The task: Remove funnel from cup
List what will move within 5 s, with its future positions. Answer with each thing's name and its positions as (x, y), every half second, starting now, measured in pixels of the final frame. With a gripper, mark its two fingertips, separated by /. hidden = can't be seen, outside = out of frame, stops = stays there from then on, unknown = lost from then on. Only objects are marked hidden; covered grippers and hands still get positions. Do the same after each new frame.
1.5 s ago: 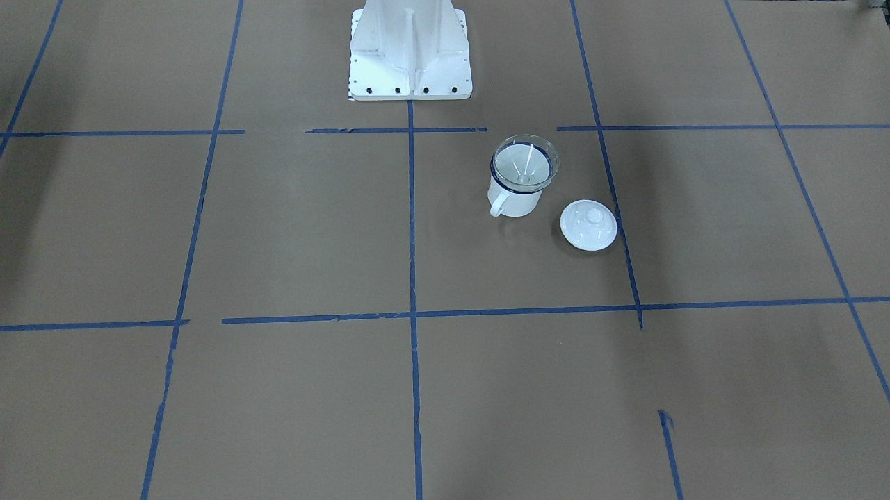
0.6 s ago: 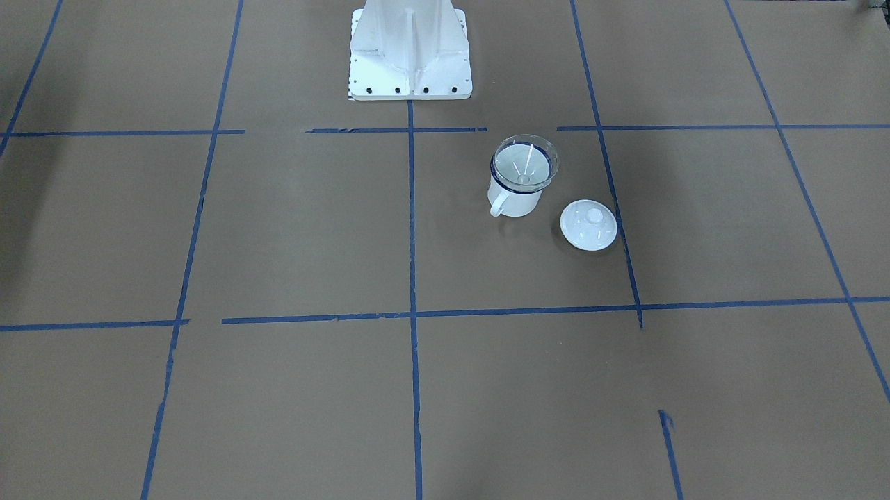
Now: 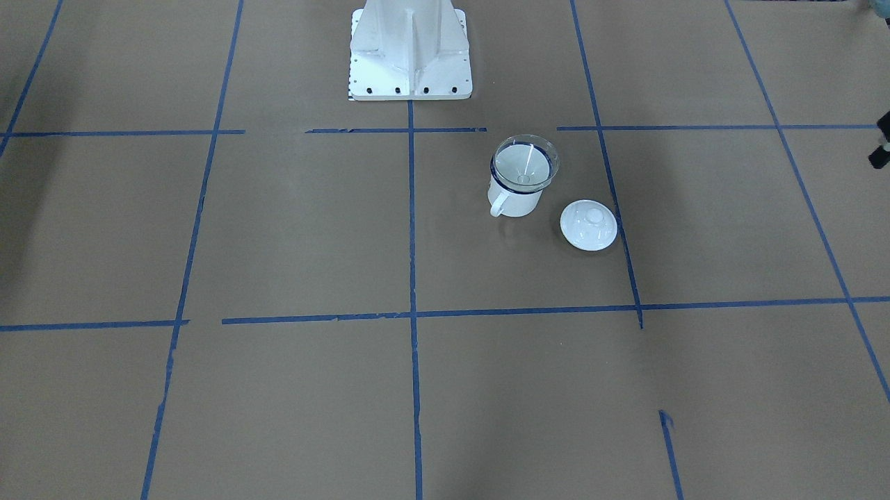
clear plastic funnel: (524, 165) (524, 165) (524, 165) (524, 165) (524, 165) (524, 165) (526, 164) (528, 163) (538, 172) (559, 195) (581, 217)
robot's left gripper: outside/(872, 165) (761, 167)/(700, 158) (611, 158)/(554, 153) (544, 158)/(492, 157) (525, 176)/(478, 177) (517, 181)/(482, 182) (504, 180)/(489, 180) (498, 174)/(495, 174) (504, 152)/(501, 152) (528, 146)/(526, 146) (549, 209)/(547, 209)

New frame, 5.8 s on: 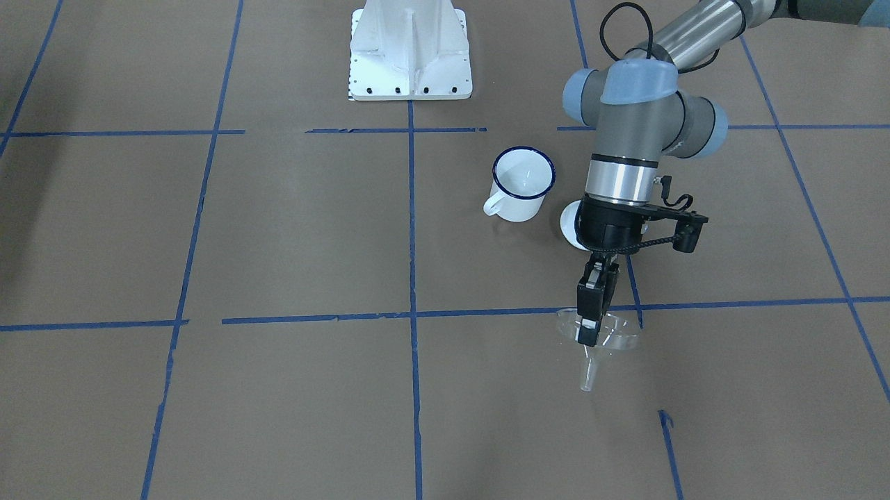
clear plastic funnel: (597, 336) (586, 358) (576, 371) (570, 369) (564, 366) stops
robot's left gripper: (587, 341)/(586, 342) (591, 386)/(590, 387) (566, 375)/(565, 376) (564, 359)/(551, 373) (568, 329)/(537, 345) (609, 273)/(567, 280) (638, 252)/(588, 255) (621, 229)/(575, 230) (612, 215)/(570, 216) stops

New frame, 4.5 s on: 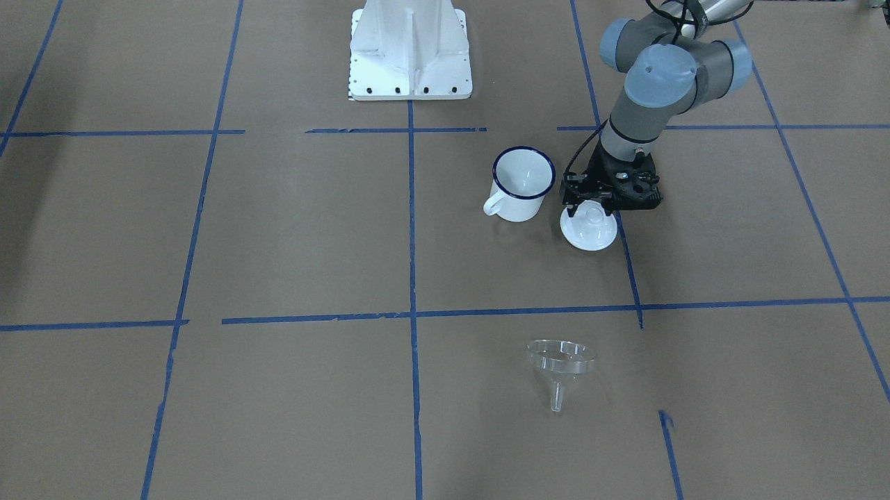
white round lid: (588, 225) (588, 225) (588, 225) (588, 225) (588, 225) (588, 225) (590, 224) (609, 213) (608, 202) (578, 190) (549, 177)
robot's left gripper: (606, 213)/(572, 214) (605, 214)/(572, 215) (605, 216)/(575, 217) (609, 220)/(580, 221) (609, 221)/(581, 222) (606, 221)/(582, 222) (605, 222)/(585, 222) (613, 217)/(595, 217) (638, 185)/(617, 187) (574, 156)/(555, 160) (549, 160)/(530, 163)

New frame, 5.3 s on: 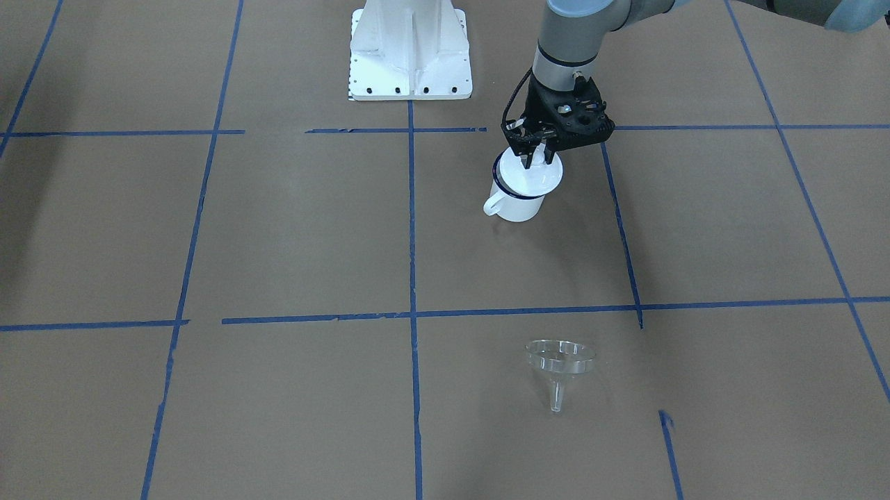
robot's left gripper: (546, 162)/(528, 166) (543, 162)/(525, 166) (543, 161)/(524, 165) (542, 161)/(524, 164) (551, 158)/(515, 165) (555, 153)/(506, 162) (572, 190)/(519, 193) (730, 264)/(666, 261) outside outside outside

